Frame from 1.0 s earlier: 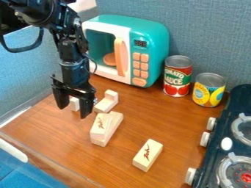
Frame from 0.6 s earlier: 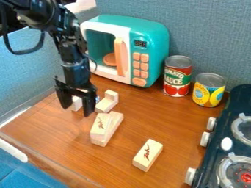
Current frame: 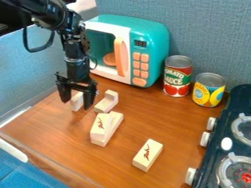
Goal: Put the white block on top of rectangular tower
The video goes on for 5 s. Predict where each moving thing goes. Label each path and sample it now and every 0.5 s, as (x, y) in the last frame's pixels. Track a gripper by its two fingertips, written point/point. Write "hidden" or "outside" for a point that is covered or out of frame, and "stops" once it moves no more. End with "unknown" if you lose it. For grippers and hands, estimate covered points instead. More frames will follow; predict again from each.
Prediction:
pale wooden block: (82, 99) (82, 99) (82, 99) (82, 99) (83, 99) (83, 99) (91, 105) (99, 112) (97, 113) (99, 115) (101, 117)
black robot gripper: (66, 102)/(87, 110) (73, 97)/(93, 103) (72, 102)/(91, 107) (74, 102)/(90, 107) (76, 101)/(90, 107) (77, 101)/(89, 107) (85, 108)/(96, 113) (92, 115)/(104, 120) (90, 116)/(102, 121) (92, 117)/(104, 123) (93, 120)/(105, 124)

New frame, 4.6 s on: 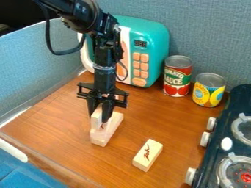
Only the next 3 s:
pale wooden block: (100, 115) (101, 118) (102, 120) stops
black robot gripper: (93, 118)/(104, 123) (93, 120)/(106, 125) (94, 123)/(107, 127) (92, 116)/(107, 120) (93, 107)/(110, 112) (100, 106)/(119, 114) (102, 110)/(127, 121)

